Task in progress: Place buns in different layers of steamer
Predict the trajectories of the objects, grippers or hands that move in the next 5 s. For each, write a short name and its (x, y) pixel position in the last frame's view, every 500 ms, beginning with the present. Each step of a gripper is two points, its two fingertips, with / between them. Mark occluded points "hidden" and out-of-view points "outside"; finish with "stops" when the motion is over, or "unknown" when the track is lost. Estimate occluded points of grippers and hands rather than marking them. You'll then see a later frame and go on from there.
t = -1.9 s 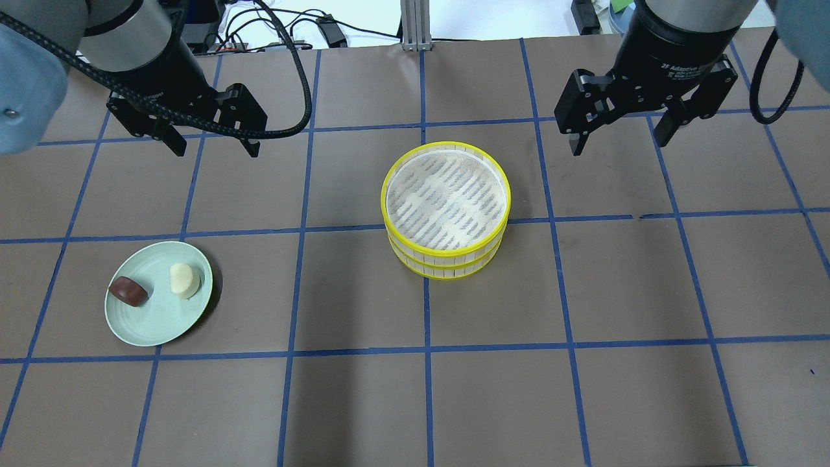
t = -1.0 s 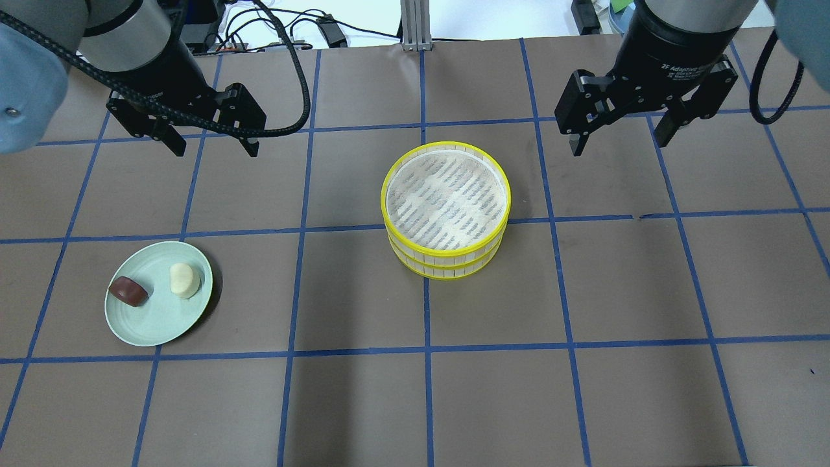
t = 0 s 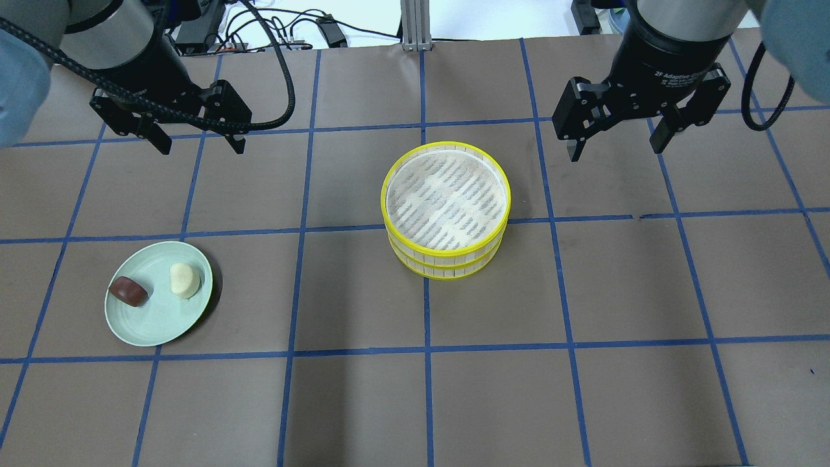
yellow-rimmed steamer layer: (446, 204) (446, 204) (446, 204) (446, 204) (446, 202) (445, 198) (475, 186) (537, 167) (568, 158) (575, 162) (586, 167)
white bun: (185, 279) (185, 279) (185, 279) (185, 279) (185, 279) (185, 279) (185, 279) (181, 278) (170, 271) (200, 222) (270, 190)
robot's left gripper: (174, 150)/(241, 149) (172, 152)/(239, 152) (132, 181)/(193, 178) (131, 224)/(185, 221) (141, 250)/(190, 245) (150, 270)/(195, 263) (156, 276)/(200, 269) (170, 281)/(194, 276) (165, 257)/(172, 256) (185, 203)/(189, 203) (267, 179)/(271, 178)
robot's right gripper: (575, 154)/(651, 148) (567, 148)/(636, 143) (503, 132)/(564, 129) (476, 177)/(527, 174) (477, 191)/(525, 189) (495, 194)/(507, 193) (525, 177)/(530, 176) (616, 158)/(621, 158) (654, 151)/(661, 151) (656, 150)/(662, 149) (677, 154)/(684, 154)

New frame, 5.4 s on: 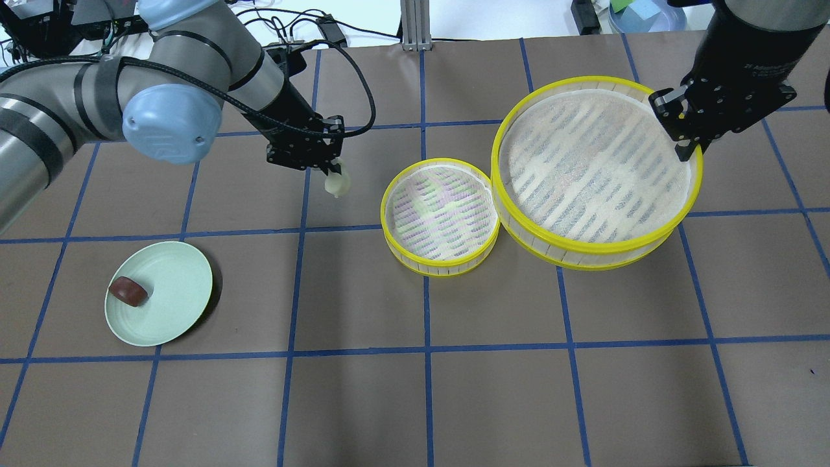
yellow-rimmed steamer layer: (597, 173) (599, 173) (602, 173) (604, 173) (606, 173) (608, 175) (550, 164) (488, 163) (445, 174) (440, 184) (440, 191)
white bun: (337, 182) (375, 192) (412, 202) (416, 199) (415, 197) (414, 202) (415, 202) hidden hidden hidden hidden
robot's left gripper: (331, 174)/(335, 172) (395, 185)/(399, 184) (413, 197)/(417, 195) (408, 197)/(432, 184) (397, 197)/(438, 173) (358, 178)/(402, 159) (283, 173)/(331, 162) (193, 181)/(245, 179) (126, 227)/(172, 234) (96, 262)/(135, 275) (89, 268)/(127, 284)
robot's right gripper: (682, 155)/(689, 154) (685, 155)/(692, 154) (687, 155)/(694, 154) (687, 155)/(694, 154) (693, 155)/(700, 155) (693, 157)/(700, 156) (635, 150)/(641, 149) (534, 150)/(539, 150) (510, 163)/(514, 163) (502, 177)/(507, 177) (500, 183)/(505, 183)

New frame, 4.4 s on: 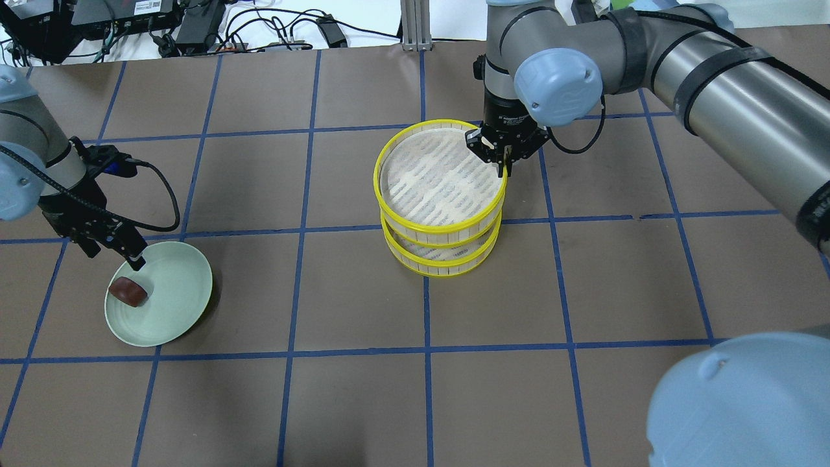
yellow-rimmed steamer layer: (440, 183) (440, 190) (440, 195) stops
brown bun: (128, 291) (128, 291) (128, 291) (128, 291) (128, 291) (132, 295) (136, 296) (148, 277) (173, 248) (230, 211) (313, 186)
robot's left gripper: (96, 259)/(137, 272) (88, 267)/(126, 283) (108, 271)/(144, 285) (112, 274)/(147, 288) (116, 278)/(151, 291) (118, 281)/(148, 293) (132, 287)/(144, 291) (147, 272)/(152, 273) (167, 243)/(171, 243) (218, 206)/(222, 206) (308, 173)/(312, 172)
robot's right gripper: (503, 175)/(507, 174) (501, 183)/(505, 182) (501, 184)/(505, 184) (503, 190)/(507, 190) (496, 180)/(514, 179) (497, 142)/(556, 138) (544, 118)/(618, 116) (568, 134)/(646, 134) (566, 146)/(644, 145) stops

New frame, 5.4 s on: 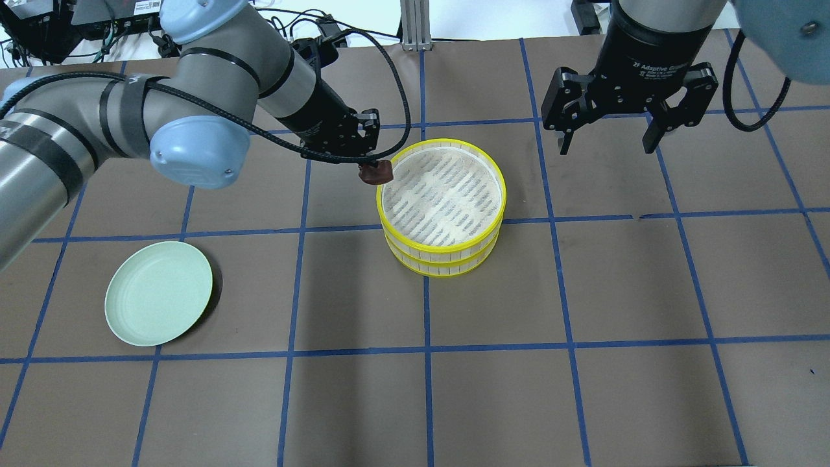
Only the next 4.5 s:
brown bun: (376, 171) (420, 169) (427, 184) stops
robot's left gripper: (369, 165)/(373, 164) (417, 161)/(421, 159) (424, 168)/(440, 161) (400, 159)/(445, 136) (320, 143)/(368, 126) (211, 143)/(267, 136) (134, 144)/(206, 142) (148, 135)/(219, 129) (167, 134)/(236, 127) (166, 138)/(235, 132)

